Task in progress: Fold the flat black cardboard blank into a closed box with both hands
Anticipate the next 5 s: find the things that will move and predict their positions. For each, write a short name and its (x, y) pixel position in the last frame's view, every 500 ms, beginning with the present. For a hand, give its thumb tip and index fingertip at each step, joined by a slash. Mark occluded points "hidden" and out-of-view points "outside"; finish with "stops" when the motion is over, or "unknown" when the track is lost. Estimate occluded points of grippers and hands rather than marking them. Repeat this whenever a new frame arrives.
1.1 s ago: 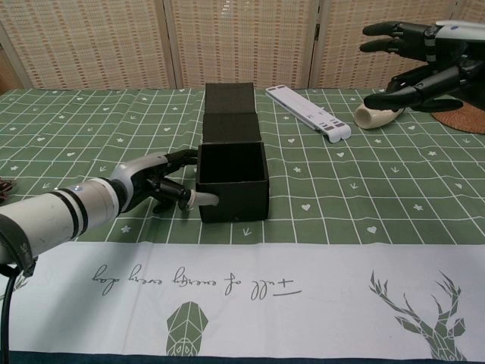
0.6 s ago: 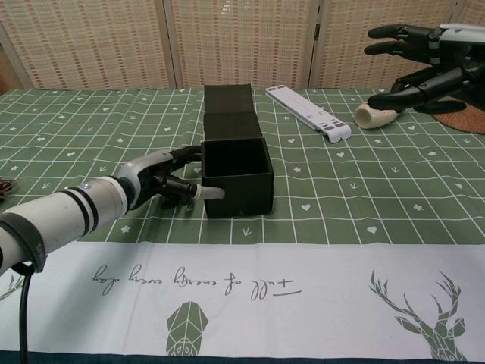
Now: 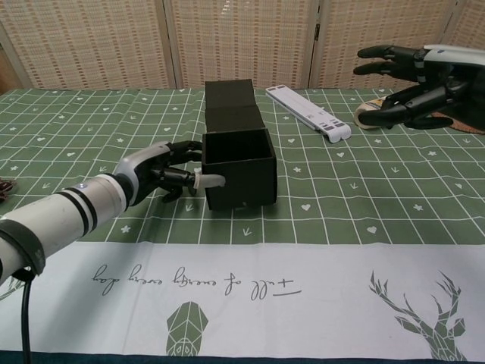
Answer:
black cardboard box: (238, 152) (231, 136) (239, 148) (245, 140) (240, 174) (238, 186) (233, 185) (232, 191) (232, 188) (231, 180) (234, 178)
left robot hand: (225, 181)/(210, 146) (209, 169)/(197, 125) (204, 191)/(200, 132) (218, 218)/(214, 150) (220, 213)/(213, 153) (217, 209)/(201, 154) (208, 205)/(193, 150) (196, 210)/(191, 146) (155, 215)/(171, 140) (136, 208)/(158, 130) (114, 187)/(132, 107)
right robot hand: (358, 118)/(357, 53) (333, 145)/(332, 87) (289, 137)/(281, 88) (266, 108)/(249, 52) (218, 111)/(221, 49) (225, 142)/(211, 68) (235, 169)/(204, 92) (240, 187)/(200, 113) (250, 195)/(206, 133) (253, 192)/(226, 159) (279, 170)/(252, 133)

